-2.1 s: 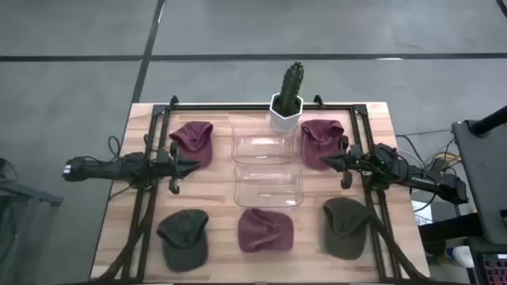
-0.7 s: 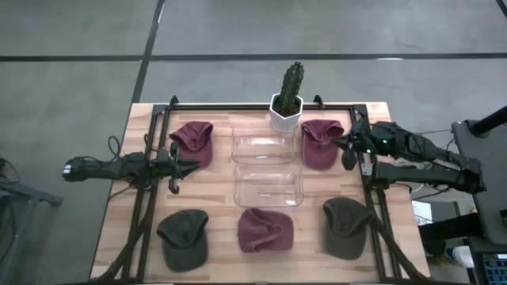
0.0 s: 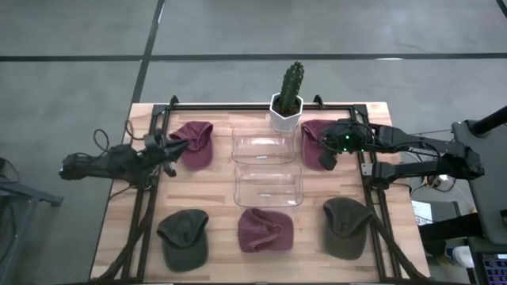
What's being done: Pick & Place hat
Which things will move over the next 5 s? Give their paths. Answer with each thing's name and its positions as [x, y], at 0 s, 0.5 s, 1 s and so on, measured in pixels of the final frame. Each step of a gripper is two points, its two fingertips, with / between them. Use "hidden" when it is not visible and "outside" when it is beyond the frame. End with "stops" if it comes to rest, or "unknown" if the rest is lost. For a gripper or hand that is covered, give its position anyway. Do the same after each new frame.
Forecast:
maroon baseball cap: [193, 145] [193, 145] [193, 145] [193, 145] [193, 145] [193, 145] [193, 145] [193, 145] [194, 145] [199, 141] [214, 133]
robot's left gripper: [192, 142]/[193, 144] [198, 140]/[199, 141] [187, 139]/[189, 140] [174, 137]/[178, 137] [174, 150]/[184, 150] [172, 149]/[182, 148] [174, 150]/[184, 148] [175, 147]/[185, 145] [183, 152]/[189, 150] [189, 144]/[189, 144] [195, 112]/[195, 112]

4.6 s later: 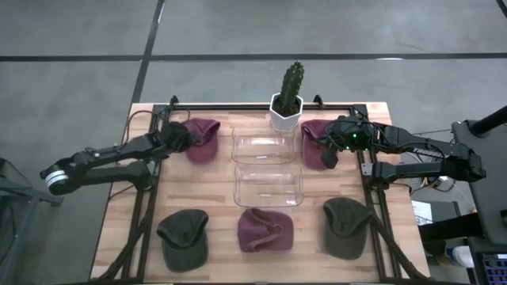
maroon baseball cap: [200, 140] [217, 131] [235, 121] [246, 122] [248, 123] [247, 120] [250, 117] [257, 116] [265, 116] [265, 118] [269, 123]
robot's left gripper: [190, 139]/[190, 139] [196, 108]/[196, 108] [225, 121]/[225, 121] [238, 126]/[238, 126] [238, 126]/[238, 126] [237, 126]/[237, 126] [242, 121]/[242, 121] [249, 120]/[249, 120] [253, 123]/[253, 123] [256, 128]/[258, 130] [232, 134]/[235, 138]
robot's right gripper: [314, 141]/[314, 141] [308, 141]/[308, 141] [288, 139]/[288, 139] [278, 147]/[278, 147] [277, 148]/[277, 148] [277, 150]/[276, 142] [276, 133]/[278, 123] [277, 126]/[281, 118] [279, 122]/[279, 121] [279, 122]/[279, 121] [285, 121]/[285, 121]

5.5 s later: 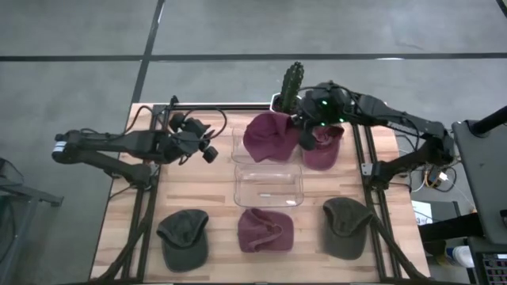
maroon baseball cap: [272, 137] [265, 141] [262, 143] [263, 144] [262, 144] [260, 145] [259, 145] [261, 145] stops
robot's right gripper: [286, 125]/[286, 124] [271, 126]/[271, 126] [264, 127]/[264, 126] [265, 128]/[265, 128] [265, 131]/[265, 130] [266, 134]/[266, 128] [267, 133]/[266, 126] [268, 136]/[267, 125] [279, 137]/[279, 125] [306, 144]/[311, 133] [328, 148]/[338, 142]

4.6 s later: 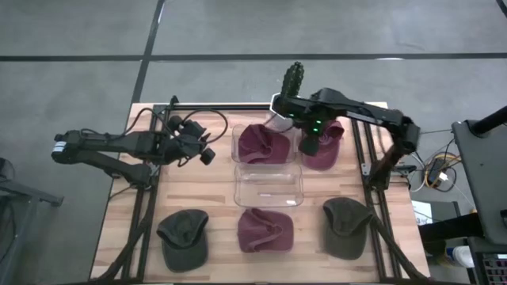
maroon baseball cap: [321, 143] [321, 143] [321, 143] [321, 143] [321, 143] [321, 142] [330, 140] [335, 136] [322, 137] [297, 140] [274, 140]
robot's right gripper: [313, 145]/[318, 135] [331, 147]/[342, 143] [333, 147]/[344, 147] [331, 147]/[341, 148] [330, 151]/[336, 151] [331, 145]/[331, 145] [348, 137]/[348, 137] [352, 131]/[352, 131] [341, 125]/[341, 125] [304, 131]/[304, 131] [277, 124]/[277, 123]

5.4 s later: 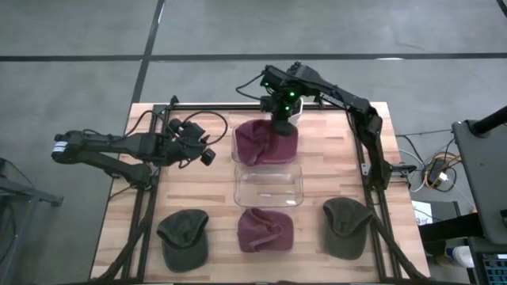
robot's right gripper: [272, 128]/[272, 128] [268, 129]/[268, 129] [269, 129]/[269, 129] [272, 133]/[272, 131] [274, 136]/[274, 131] [275, 130]/[275, 125] [256, 125]/[256, 124] [256, 129]/[256, 129] [258, 131]/[258, 131] [261, 135]/[261, 135] [263, 134]/[263, 134]

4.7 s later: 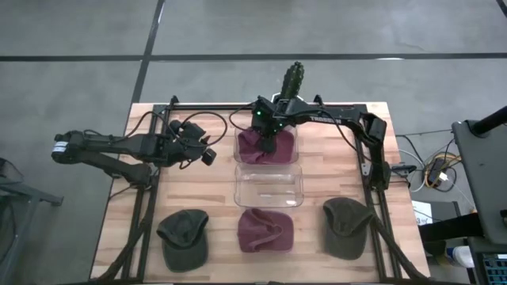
robot's left gripper: [205, 132]/[209, 135] [206, 132]/[209, 135] [216, 151]/[219, 154] [225, 179]/[226, 183] [231, 197]/[233, 201] [232, 229]/[234, 231] [244, 249]/[246, 253] [259, 252]/[262, 253] [274, 258]/[277, 261] [270, 255]/[273, 259] [269, 247]/[273, 251]
robot's right gripper: [261, 135]/[261, 135] [269, 142]/[269, 142] [291, 163]/[291, 163] [307, 161]/[307, 161] [310, 178]/[310, 178] stops

